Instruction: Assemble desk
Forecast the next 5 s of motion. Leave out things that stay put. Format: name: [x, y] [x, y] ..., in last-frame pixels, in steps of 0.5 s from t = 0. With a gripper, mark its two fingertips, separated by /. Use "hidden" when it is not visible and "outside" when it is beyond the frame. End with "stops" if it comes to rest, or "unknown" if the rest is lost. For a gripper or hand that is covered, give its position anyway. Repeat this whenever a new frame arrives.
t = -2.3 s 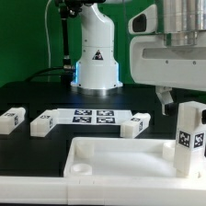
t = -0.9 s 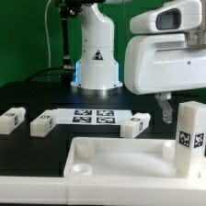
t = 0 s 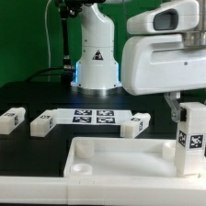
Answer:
gripper: [185, 120]/[203, 117] [181, 119]/[202, 119] [181, 118]/[200, 121] [177, 117]/[204, 123] [170, 118]/outside [174, 121]/outside [176, 123]/outside [185, 121]/[202, 119] [182, 120]/[203, 120] [182, 119]/[202, 122] [185, 119]/[202, 123]

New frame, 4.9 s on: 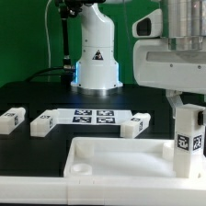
gripper: [185, 119]/[202, 123] [172, 119]/outside [175, 121]/outside [177, 123]/outside [182, 123]/[204, 118] [185, 122]/[202, 119] [181, 121]/[202, 120] [182, 119]/[202, 122] [175, 118]/outside [175, 120]/outside [179, 123]/outside

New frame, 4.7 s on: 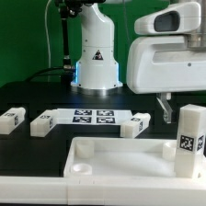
white desk leg: [191, 142] [191, 142] [191, 142] [191, 142] [189, 141] [186, 140] [183, 140] [180, 139] stops
white desk top: [136, 163] [136, 163] [136, 163] [135, 163] [134, 162] [131, 161] [128, 160] [126, 159] stops
gripper: [177, 121]/outside [180, 123]/outside [187, 122]/[204, 118] [186, 121]/[203, 119] [180, 120]/[201, 121] [167, 119]/[188, 121] [158, 116]/[201, 121] [143, 69]/[184, 70] [144, 73]/[185, 74] [134, 81]/[171, 83] [126, 90]/[161, 92]

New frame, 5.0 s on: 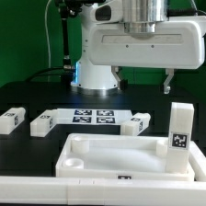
white desk leg: [135, 125] [135, 125] [135, 125] [135, 125] [135, 125] [135, 125] [135, 125] [135, 125] [134, 125] [130, 118] [124, 105]
gripper: [126, 90]/[161, 92] [109, 115]/[138, 119] [105, 113]/[135, 117] [102, 113]/[131, 116] [115, 116]/[144, 120] [114, 116]/[143, 120] [112, 121]/[140, 126] [114, 126]/[141, 130] [124, 128]/[136, 130] [121, 123]/[134, 125] [114, 107]/[128, 107]

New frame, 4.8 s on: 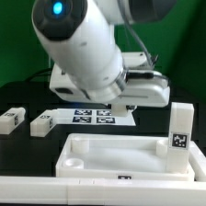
white desk leg: [124, 106] [123, 103] [123, 99] [121, 104] [118, 111] [103, 116] [84, 119] [65, 121] [64, 122] [65, 123] [69, 123]
gripper: [114, 106]/[128, 106] [113, 109]/[128, 109] [111, 91]/[129, 90] [109, 91]/[127, 90] [107, 87]/[128, 86] [91, 89]/[112, 89] [83, 91]/[103, 92] [57, 92]/[77, 94] [56, 94]/[76, 95] [56, 95]/[76, 97] [64, 96]/[84, 97]

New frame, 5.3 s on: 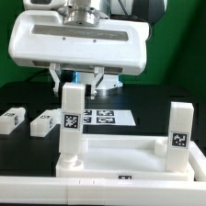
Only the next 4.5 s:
white desk leg: [72, 124] [74, 124] [76, 125] [77, 127] [76, 129] [75, 131] stops
gripper: [64, 96]/[84, 97] [66, 96]/[85, 98] [70, 96]/[90, 98] [70, 99]/[89, 101] [69, 102]/[88, 104] [68, 103]/[87, 105] [57, 102]/[98, 107] [53, 87]/[98, 91] [55, 89]/[100, 93] [58, 107]/[102, 106]

